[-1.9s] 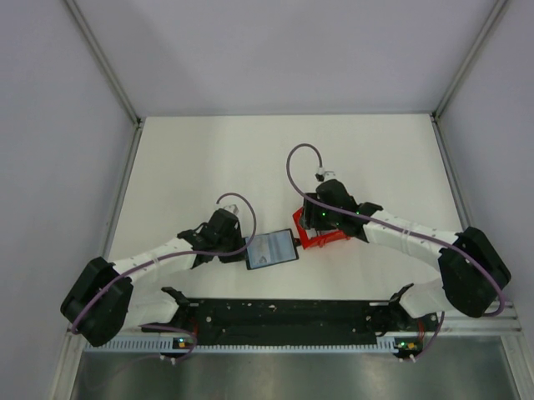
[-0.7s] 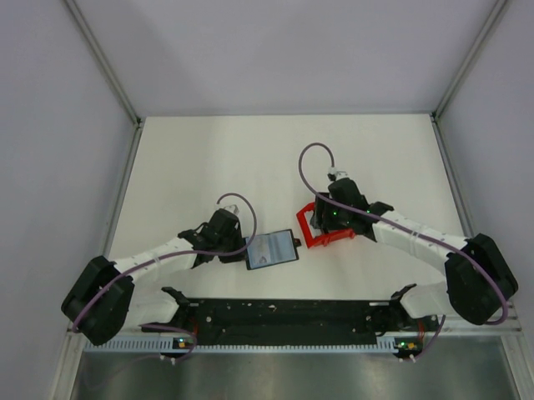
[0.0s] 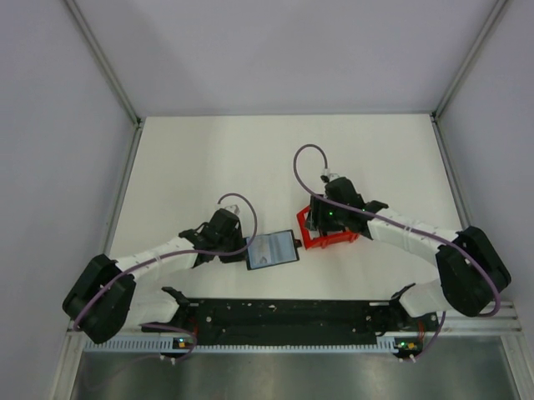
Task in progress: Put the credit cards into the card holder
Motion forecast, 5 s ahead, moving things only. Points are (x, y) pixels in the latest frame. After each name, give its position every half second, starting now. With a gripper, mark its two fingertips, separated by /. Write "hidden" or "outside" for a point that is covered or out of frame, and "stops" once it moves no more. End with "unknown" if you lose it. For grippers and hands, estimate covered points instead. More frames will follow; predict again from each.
red bin of cards: (328, 226) (325, 225) (323, 224) (324, 224) (323, 224) (321, 224) (320, 223) stops
gold credit card: hidden hidden hidden hidden hidden hidden hidden (310, 222) (311, 223) (316, 216) (332, 209)
robot's right gripper: (305, 225)/(317, 225) (310, 223)/(314, 224) (316, 220)/(316, 220) (304, 219)/(320, 219) (300, 225)/(311, 225) (302, 225)/(307, 225) (304, 223)/(306, 224) (311, 219)/(311, 219) (310, 224)/(310, 224) (316, 217)/(316, 217) (333, 210)/(333, 210)

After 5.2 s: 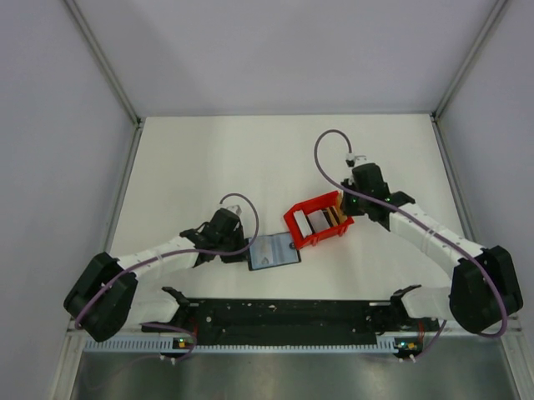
red bin of cards: (318, 219) (328, 217) stops
gold credit card: (340, 207) (353, 206) (323, 209) (296, 220) (269, 231) (259, 237) (259, 237) hidden hidden (274, 233) (274, 245)
robot's right gripper: (342, 207)/(342, 207) (353, 206)/(353, 206) (323, 208)/(323, 208) (276, 234)/(276, 234) (258, 234)/(258, 234) (259, 234)/(259, 234) (259, 236)/(259, 236) (261, 236)/(261, 236) (269, 235)/(269, 235) (276, 233)/(276, 233) (275, 242)/(275, 242)

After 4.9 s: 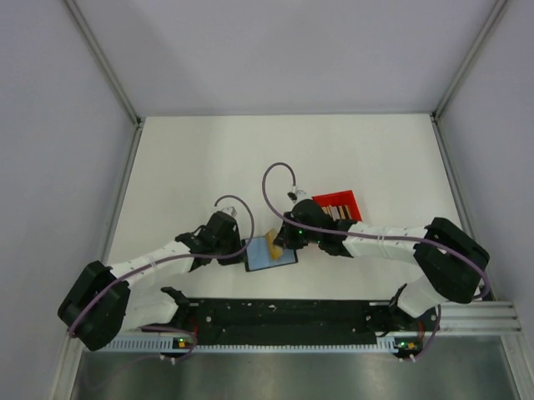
gold credit card: (274, 244) (277, 252) (274, 250) (271, 247) (272, 246) (270, 245) (268, 246) (269, 247) (271, 249) (269, 252) (261, 253)
robot's right gripper: (275, 242)/(275, 242) (279, 250)/(279, 250) (276, 245)/(276, 245) (272, 246)/(272, 246) (273, 243)/(273, 243) (272, 243)/(272, 243) (270, 244)/(270, 244) (269, 248)/(270, 248) (268, 249)/(278, 249) (269, 251)/(278, 250) (262, 259)/(269, 257)

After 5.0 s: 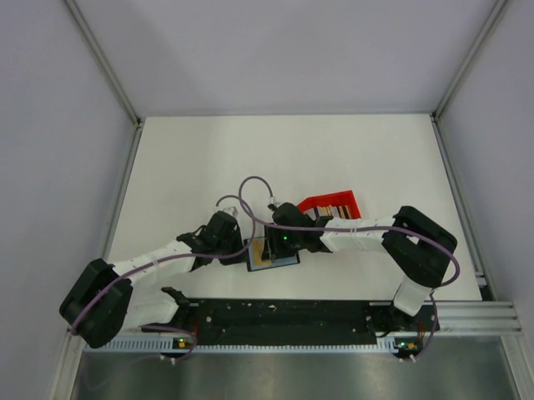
robot's right gripper: (262, 259)/(270, 257) (263, 258)/(266, 258) (271, 252)/(277, 250) (268, 258)/(270, 258) (269, 256)/(274, 254) (262, 250)/(272, 248) (260, 251)/(268, 250) (262, 251)/(269, 250) (261, 252)/(267, 250) (274, 238)/(283, 236) (283, 243)/(294, 241)

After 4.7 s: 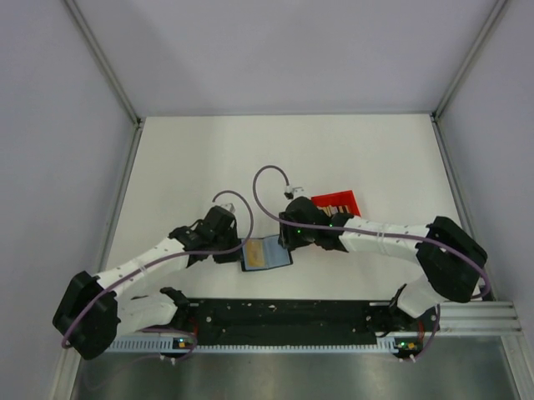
black card holder with blue sleeves: (266, 252) (260, 253) (258, 254) (259, 254) (260, 254) (262, 254) (256, 256) stops
robot's left gripper: (242, 259)/(242, 259) (237, 256)/(237, 256) (235, 258)/(235, 258) (235, 258)/(235, 258) (235, 257)/(235, 257) (244, 252)/(246, 252) (257, 251)/(263, 250) (234, 250)/(251, 247) (216, 262)/(238, 258) (218, 260)/(241, 255) (221, 257)/(243, 252)
robot's right gripper: (280, 241)/(290, 238) (282, 244)/(294, 242) (273, 251)/(284, 248) (274, 248)/(283, 246) (281, 246)/(282, 245) (285, 249)/(285, 249) (284, 251)/(284, 251) (284, 251)/(284, 251) (283, 251)/(283, 251) (284, 244)/(291, 243) (292, 227)/(301, 226)

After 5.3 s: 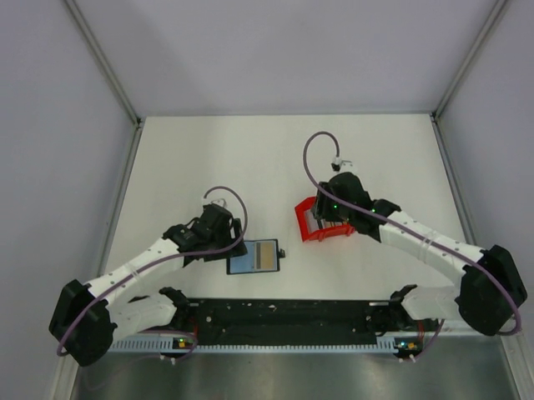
red bin of cards: (329, 217) (329, 217) (331, 215) (334, 214) (328, 217) (325, 218) (319, 222) (313, 226) (309, 228) stops
robot's right gripper: (313, 209)/(325, 210) (312, 213)/(327, 211) (314, 215)/(326, 212) (322, 207)/(322, 207) (315, 212)/(316, 212) (312, 214)/(312, 214) (306, 222)/(306, 222) (301, 223)/(301, 223) (300, 220)/(302, 219) (294, 235)/(310, 229) (299, 223)/(299, 223)

